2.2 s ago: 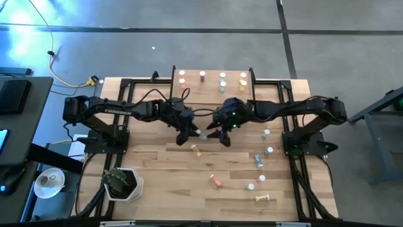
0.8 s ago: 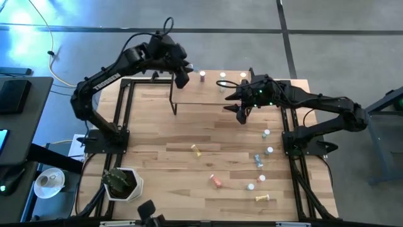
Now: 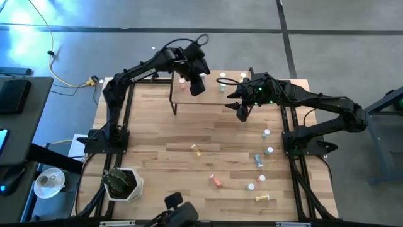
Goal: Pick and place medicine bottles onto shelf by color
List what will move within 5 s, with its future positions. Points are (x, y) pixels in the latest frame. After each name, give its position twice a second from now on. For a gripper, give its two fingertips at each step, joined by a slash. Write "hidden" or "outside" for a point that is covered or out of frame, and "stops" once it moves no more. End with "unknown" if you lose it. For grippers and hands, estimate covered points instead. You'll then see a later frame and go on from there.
robot's left gripper: (200, 81)/(202, 85) (201, 83)/(202, 87) (201, 84)/(202, 88) (201, 82)/(202, 86) (201, 82)/(203, 87) (201, 82)/(203, 88) (195, 82)/(197, 88) (192, 75)/(195, 82) (205, 85)/(207, 92) (203, 103)/(204, 110) (205, 102)/(207, 109)

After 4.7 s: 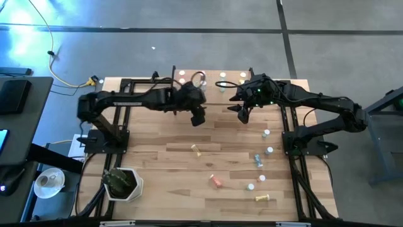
robot's left gripper: (204, 101)/(206, 108) (208, 101)/(210, 108) (204, 96)/(208, 102) (205, 93)/(210, 98) (203, 92)/(208, 98) (191, 98)/(193, 106) (188, 106)/(189, 113) (189, 107)/(189, 115) (186, 110)/(187, 117) (180, 109)/(181, 117) (176, 113)/(177, 120)
robot's right gripper: (228, 108)/(229, 101) (227, 108)/(229, 100) (226, 106)/(228, 98) (226, 106)/(227, 98) (227, 103)/(229, 96) (229, 101)/(232, 94) (234, 116)/(237, 109) (240, 134)/(243, 128) (237, 143)/(240, 137) (221, 138)/(223, 132) (210, 138)/(211, 131)

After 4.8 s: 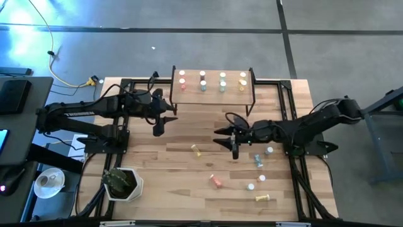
yellow bottle with white cap: (196, 150) (196, 150) (196, 150) (196, 150) hidden hidden hidden hidden hidden hidden (198, 115)
robot's right gripper: (213, 140)/(214, 132) (201, 139)/(202, 131) (194, 143)/(196, 135) (196, 151)/(199, 143) (196, 156)/(200, 149) (198, 152)/(202, 146) (200, 149)/(202, 145) (200, 149)/(201, 146) (199, 145)/(200, 142) (200, 133)/(202, 129) (204, 119)/(205, 115)

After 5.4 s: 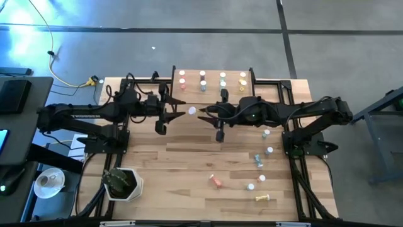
yellow bottle with white cap: (195, 111) (191, 113) (190, 113) (189, 114) (189, 114) (193, 117) (194, 121) (202, 122) stops
robot's left gripper: (187, 104)/(186, 112) (194, 111)/(192, 120) (194, 110)/(193, 119) (194, 112)/(193, 117) (194, 112)/(193, 117) (197, 114)/(196, 119) (196, 120)/(196, 124) (203, 123)/(203, 127) (206, 120)/(206, 125) stops
robot's right gripper: (199, 116)/(199, 111) (194, 119)/(194, 114) (193, 119)/(193, 114) (192, 120)/(192, 115) (192, 119)/(192, 114) (199, 124)/(201, 115) (202, 121)/(203, 111) (200, 125)/(201, 116) stops

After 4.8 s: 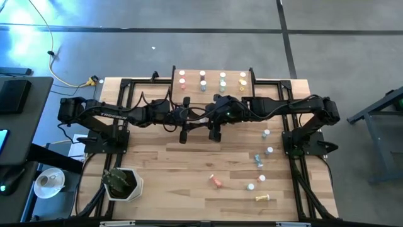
yellow bottle with white cap: (203, 120) (203, 120) (203, 120) (205, 119) (212, 113) (229, 102) (238, 97) (241, 95) (244, 93) stops
robot's right gripper: (200, 123)/(201, 117) (200, 123)/(201, 117) (200, 123)/(201, 117) (201, 122)/(201, 117) (205, 116)/(207, 111) (223, 101)/(225, 95) (238, 94)/(241, 91) stops

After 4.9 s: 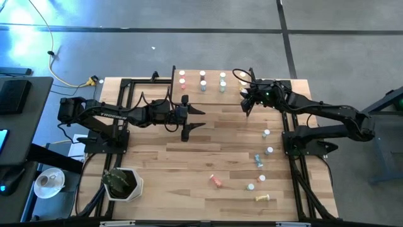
robot's left gripper: (206, 114)/(206, 124) (206, 114)/(206, 124) (206, 114)/(206, 124) (205, 116)/(205, 125) (202, 119)/(202, 128) (201, 123)/(200, 132) (200, 126)/(199, 135) (201, 144)/(199, 153) (205, 152)/(201, 162) (211, 164)/(206, 173) (216, 175)/(211, 182)
robot's right gripper: (240, 93)/(244, 90) (240, 92)/(245, 89) (239, 91)/(244, 87) (240, 89)/(245, 85) (235, 108)/(238, 102) (232, 132)/(235, 126) (235, 143)/(239, 138) (234, 141)/(238, 136) stops

